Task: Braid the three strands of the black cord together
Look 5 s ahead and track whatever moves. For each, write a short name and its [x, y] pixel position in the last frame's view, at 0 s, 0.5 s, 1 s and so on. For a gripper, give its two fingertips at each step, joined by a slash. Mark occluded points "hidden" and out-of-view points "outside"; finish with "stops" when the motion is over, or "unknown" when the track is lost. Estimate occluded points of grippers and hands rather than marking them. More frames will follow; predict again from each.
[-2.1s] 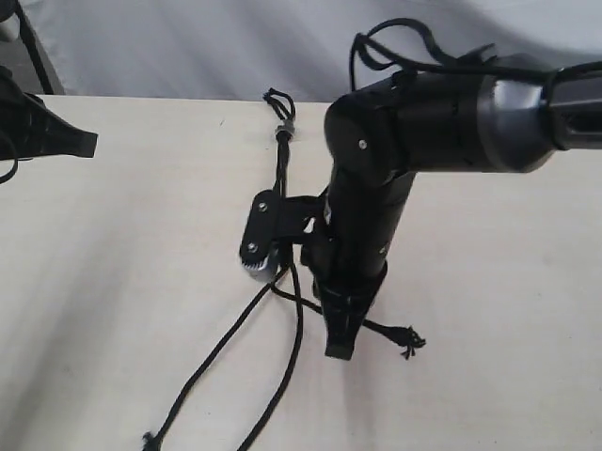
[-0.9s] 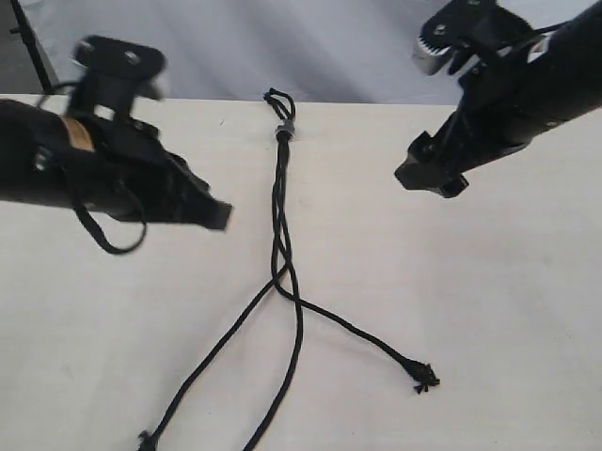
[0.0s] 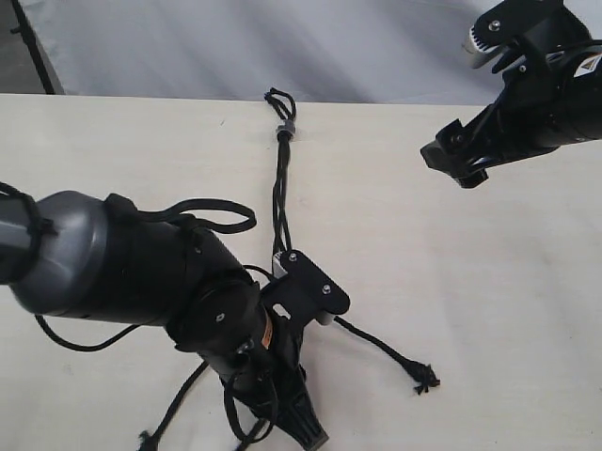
black three-strand cord: [280, 288] [277, 287] [268, 288] [277, 291] [281, 291] [281, 294] [281, 295] [281, 295] [281, 293] [280, 287] [279, 288]
robot's left gripper: [271, 399]/[288, 421] [264, 372]/[265, 374] [190, 324]/[191, 326] [261, 426]/[262, 428] [233, 329]/[234, 331] [198, 323]/[236, 380] [91, 149]/[94, 151] [53, 137]/[56, 138] [54, 139]/[57, 140] [59, 137]/[61, 138] [62, 136]/[64, 137]
robot's right gripper: [430, 157]/[503, 107] [430, 155]/[504, 105] [430, 155]/[503, 105] [430, 148]/[505, 98] [430, 148]/[505, 99] [429, 148]/[504, 100] [307, 226]/[373, 164] outside/[294, 374] [293, 431]/[295, 426] [309, 311]/[310, 307] [320, 354]/[320, 351]

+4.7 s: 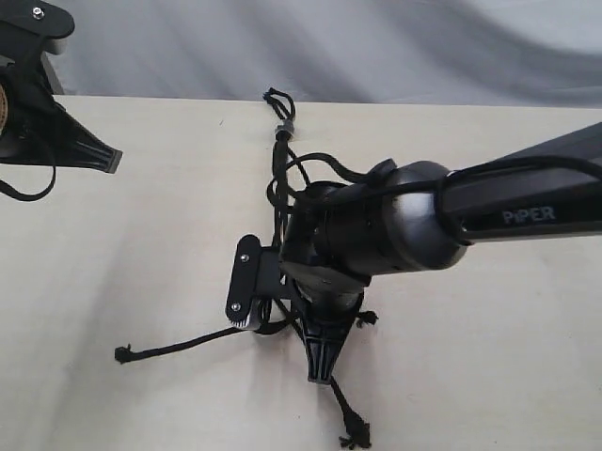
black three-strand cord: [279, 285] [278, 289] [277, 294] [276, 297] stops
robot's left gripper: [61, 136]/[63, 137] [62, 136]/[64, 137] [63, 138]/[66, 139] [64, 138]/[67, 140] [77, 130]/[79, 131] [55, 44]/[58, 45] outside outside outside outside outside
robot's right gripper: [328, 317]/[329, 313] [307, 410]/[307, 406] [300, 433]/[300, 429] outside/[297, 374] [310, 175]/[388, 66] [510, 88]/[520, 84] [504, 93]/[506, 92] stops

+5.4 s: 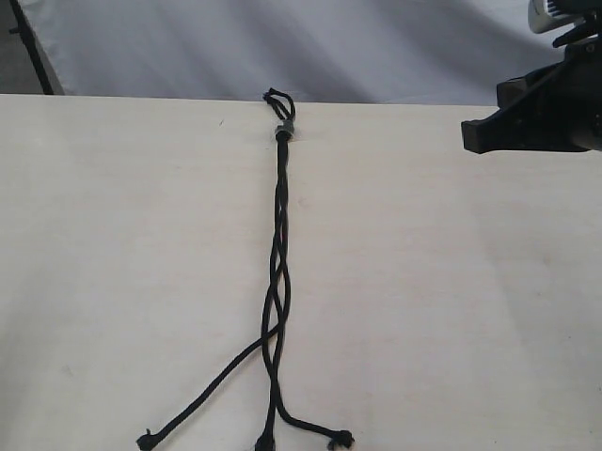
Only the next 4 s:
robot's right gripper: [504, 93]/[506, 92] [504, 92]/[506, 91] [558, 138]/[560, 138] outside outside outside outside stops

